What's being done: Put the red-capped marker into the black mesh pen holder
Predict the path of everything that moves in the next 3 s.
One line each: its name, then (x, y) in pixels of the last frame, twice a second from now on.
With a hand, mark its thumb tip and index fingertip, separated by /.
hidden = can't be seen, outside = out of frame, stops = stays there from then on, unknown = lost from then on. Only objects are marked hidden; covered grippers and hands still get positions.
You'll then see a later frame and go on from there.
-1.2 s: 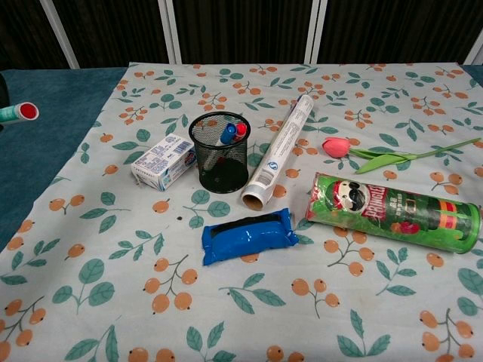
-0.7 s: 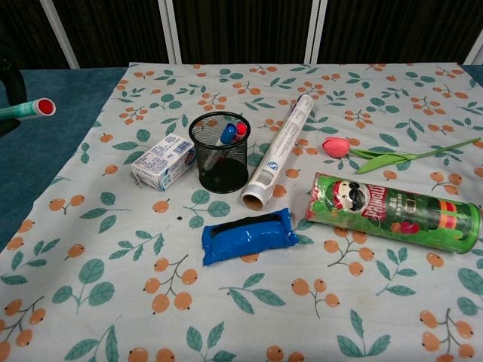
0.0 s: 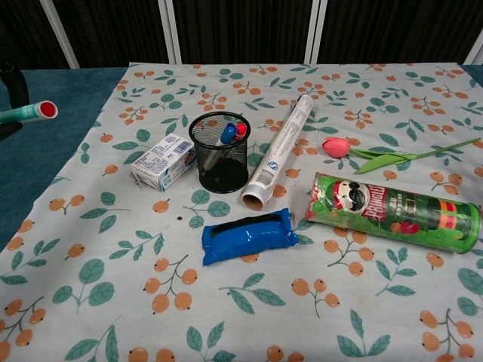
red-capped marker with green and white barrel: (14, 115) (74, 93) (171, 72) (229, 81) (242, 103) (238, 117) (235, 131)
left robot hand: (20, 125)/(23, 105) (76, 103)/(77, 82) (169, 82)/(168, 63) (230, 88)/(227, 73) (244, 108)/(241, 94) (208, 101)/(211, 77) (165, 88)/(177, 53)

